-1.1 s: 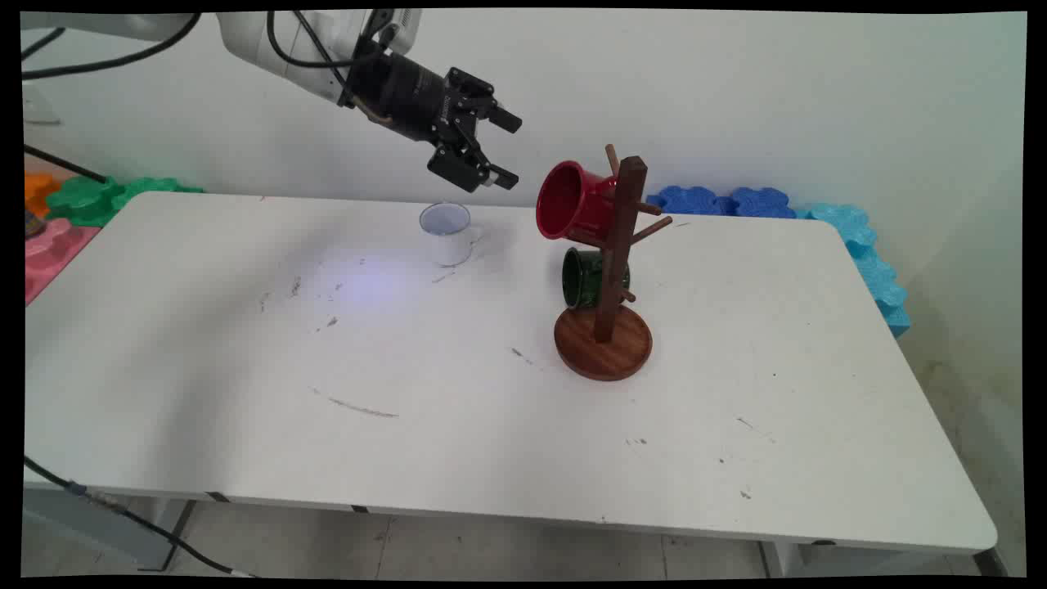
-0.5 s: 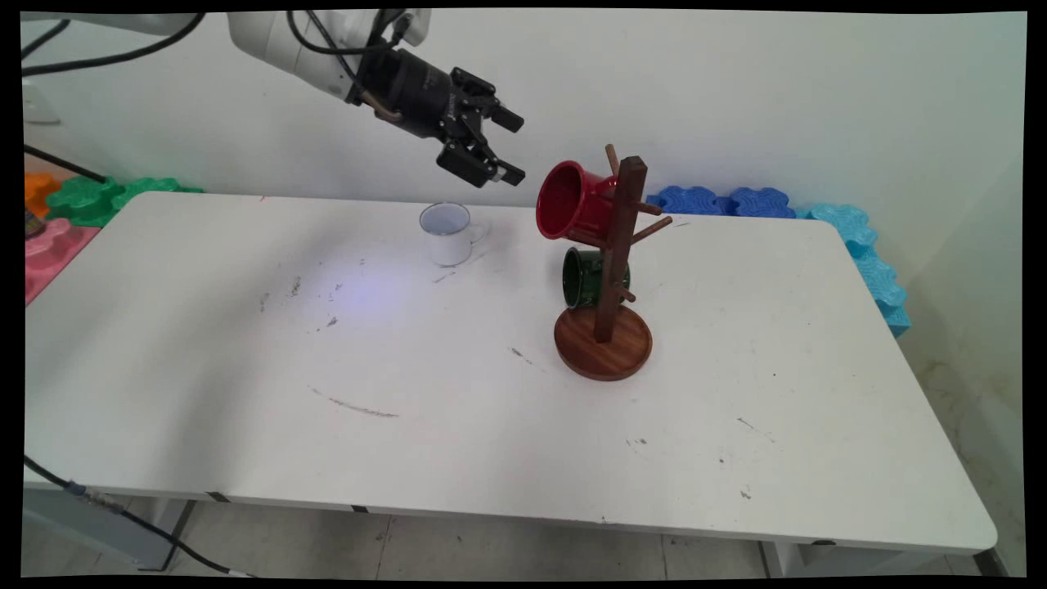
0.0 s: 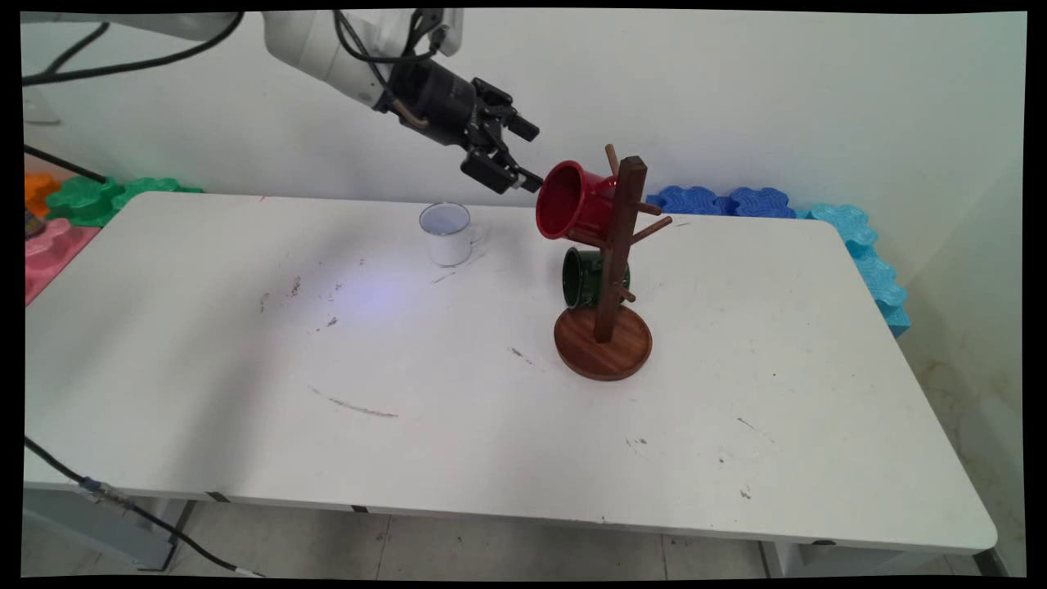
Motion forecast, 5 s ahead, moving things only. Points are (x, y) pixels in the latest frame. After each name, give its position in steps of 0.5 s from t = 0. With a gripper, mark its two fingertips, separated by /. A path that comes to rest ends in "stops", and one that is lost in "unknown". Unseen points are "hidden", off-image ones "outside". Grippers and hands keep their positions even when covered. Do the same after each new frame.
red mug: (579, 203) (580, 200) (582, 197) (581, 191) (578, 180) (575, 166) (565, 144) (538, 141) (501, 164) (461, 199) (428, 234)
robot gripper: (540, 187)/(537, 134) (550, 180)/(549, 145) (559, 174)/(561, 156) (564, 167)/(568, 160) (560, 156)/(563, 149) (555, 142)/(559, 135) (545, 119)/(548, 112) (518, 118)/(521, 112) (480, 141)/(484, 135) (442, 176)/(445, 169) (411, 212)/(414, 206)

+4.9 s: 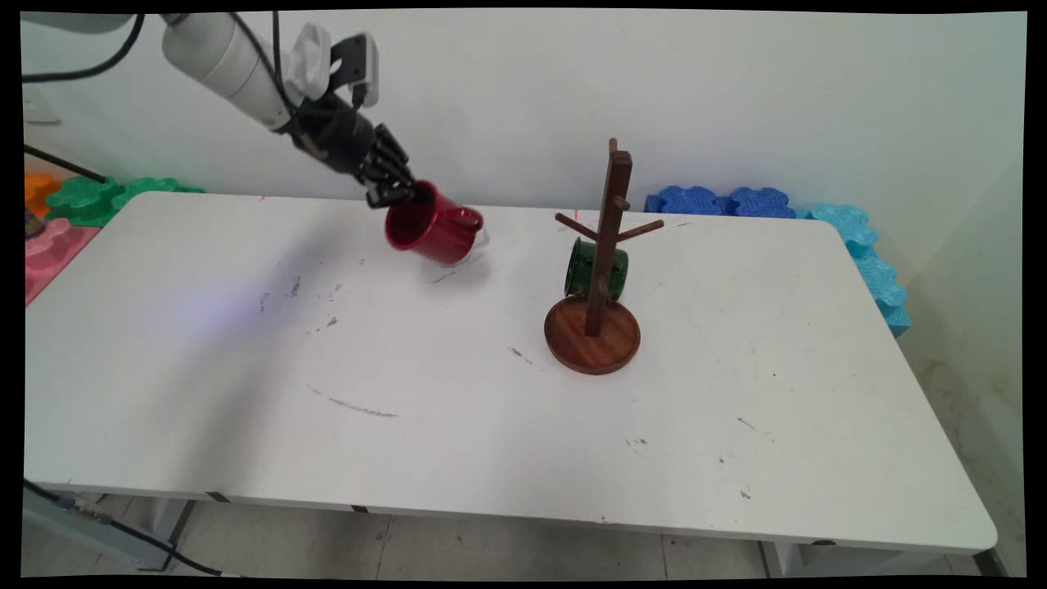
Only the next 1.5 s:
red mug: (432, 224) (419, 262) (425, 292) (430, 308)
robot gripper: (414, 201)/(417, 195) (404, 241)/(408, 234) (409, 271)/(413, 264) (412, 290)/(416, 283)

